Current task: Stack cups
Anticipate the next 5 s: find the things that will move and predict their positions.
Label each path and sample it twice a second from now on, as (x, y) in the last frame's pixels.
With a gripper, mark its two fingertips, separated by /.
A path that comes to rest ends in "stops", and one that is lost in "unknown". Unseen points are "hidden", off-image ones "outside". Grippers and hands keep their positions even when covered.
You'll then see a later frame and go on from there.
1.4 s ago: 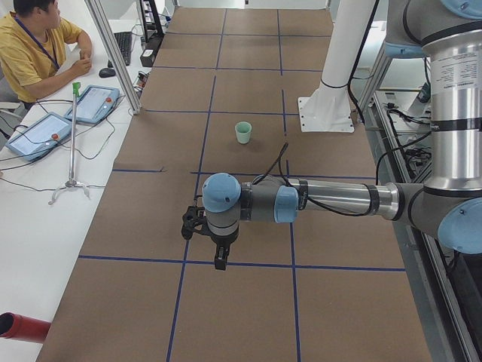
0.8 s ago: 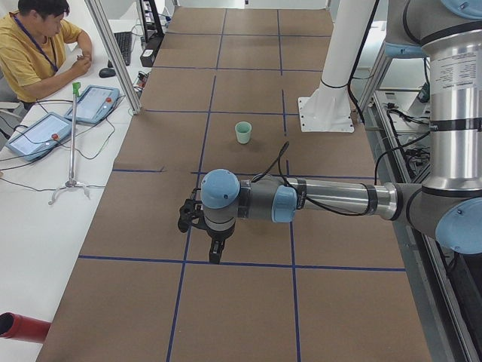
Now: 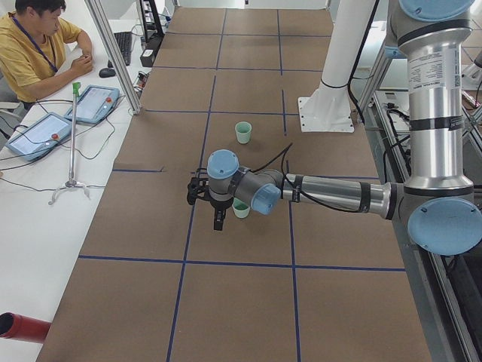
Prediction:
light green cup: (241, 207) (241, 207) (241, 207) (240, 206) (240, 203) (236, 182) (231, 155) (227, 134) (237, 120) (240, 120) (242, 122)
gripper: (218, 230)/(219, 224) (224, 227)/(226, 221) (231, 224)/(233, 218) (234, 220)/(235, 214) (235, 215)/(236, 211) (233, 190)/(233, 186) (231, 160)/(230, 156) (229, 137)/(228, 134) (240, 121)/(239, 118) (243, 120)/(242, 117) (243, 123)/(242, 121)

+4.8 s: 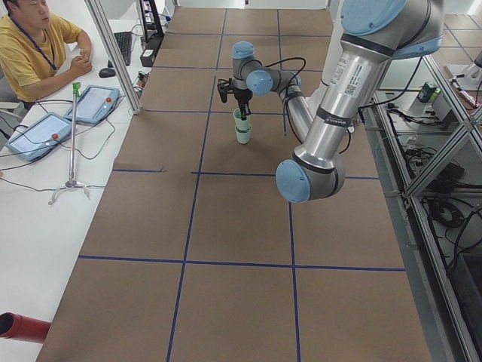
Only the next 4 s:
light green cup: (242, 120) (242, 124) (243, 128) stops
gripper: (245, 119)/(243, 117) (241, 129)/(240, 126) (238, 138)/(237, 135) (235, 166)/(235, 162) (232, 216)/(234, 211) (230, 266)/(233, 260) (228, 283)/(232, 277) stops

